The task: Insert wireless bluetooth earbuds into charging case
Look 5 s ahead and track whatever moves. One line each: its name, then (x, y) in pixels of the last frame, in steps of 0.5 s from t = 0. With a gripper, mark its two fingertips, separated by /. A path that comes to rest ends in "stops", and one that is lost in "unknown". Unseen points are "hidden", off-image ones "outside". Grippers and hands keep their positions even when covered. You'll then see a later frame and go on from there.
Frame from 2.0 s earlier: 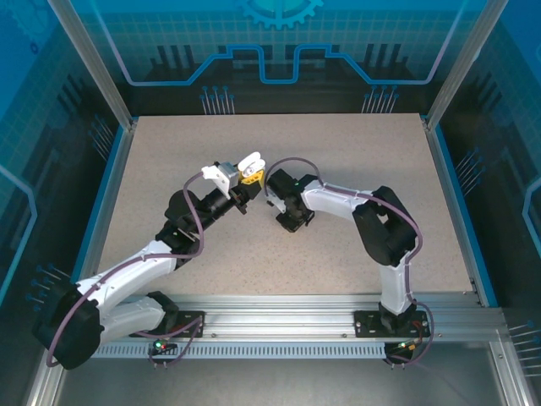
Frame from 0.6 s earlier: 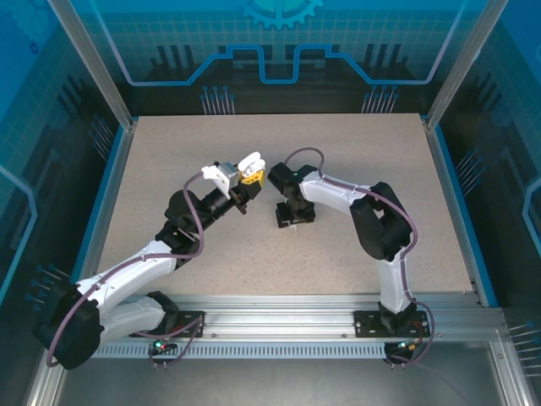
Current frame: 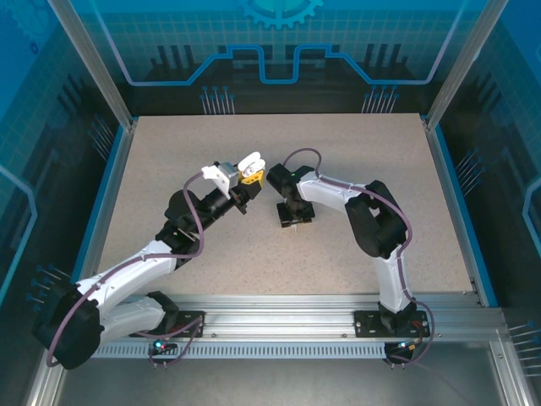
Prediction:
white earbud charging case: (252, 165) (252, 165) (252, 165) (252, 165) (256, 165) (263, 161) (268, 156) (270, 154) stops
robot's left gripper: (254, 162)/(259, 167) (254, 162)/(259, 167) (254, 162)/(259, 167) (254, 162)/(259, 167) (257, 164)/(263, 169) (267, 160)/(273, 165) (273, 150)/(278, 155) (276, 151)/(281, 157) stops
robot's right gripper: (290, 222)/(302, 220) (291, 222)/(300, 221) (292, 222)/(298, 221) (297, 195)/(304, 194) (302, 131)/(310, 129) (290, 122)/(297, 118) (281, 135)/(288, 131) (280, 138)/(287, 134) (281, 140)/(287, 136) (280, 141)/(286, 137) (278, 146)/(284, 141)

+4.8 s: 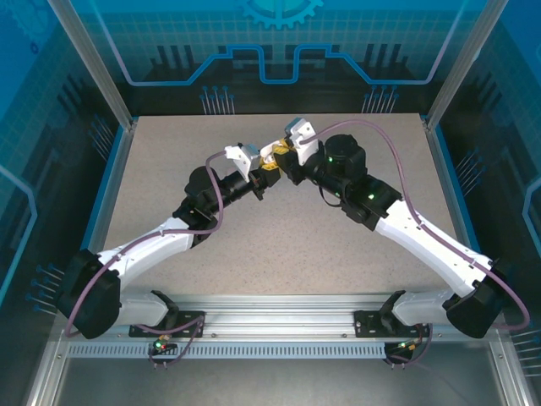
white earbud charging case: (272, 153) (273, 154) (274, 155) (276, 155) (277, 155) (279, 157) (282, 162) (285, 166) (291, 174) (296, 182) (303, 192)
white wireless earbud: hidden hidden hidden hidden (283, 156) (284, 158) (288, 163) (291, 168) hidden hidden hidden
robot's left gripper: (277, 151)/(282, 156) (277, 152)/(282, 157) (278, 153)/(283, 158) (279, 155)/(284, 160) (280, 154)/(285, 159) (280, 153)/(285, 158) (283, 159)/(287, 164) (287, 163)/(291, 169) (294, 169)/(297, 174) (298, 180)/(302, 183) (306, 192)/(310, 193)
robot's right gripper: (278, 144)/(283, 140) (277, 147)/(284, 141) (275, 149)/(284, 142) (278, 154)/(289, 145) (280, 158)/(294, 148) (306, 144)/(324, 136) (292, 98)/(305, 98) (275, 140)/(281, 139) (290, 155)/(297, 155) (335, 176)/(347, 180) (342, 187)/(354, 192)

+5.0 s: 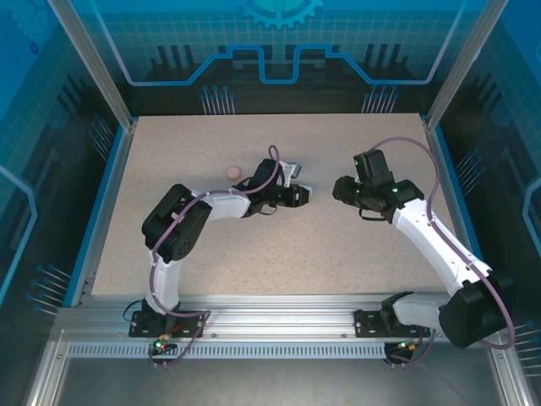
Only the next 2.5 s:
robot's left gripper: (306, 192)/(310, 193) (300, 198)/(306, 197) (276, 192)/(299, 190) (235, 167)/(263, 167) (198, 176)/(230, 183) (173, 192)/(203, 194)
robot's right gripper: (342, 187)/(354, 192) (346, 183)/(359, 189) (347, 178)/(371, 189) (362, 173)/(393, 186) (375, 186)/(407, 194) (362, 190)/(392, 192)

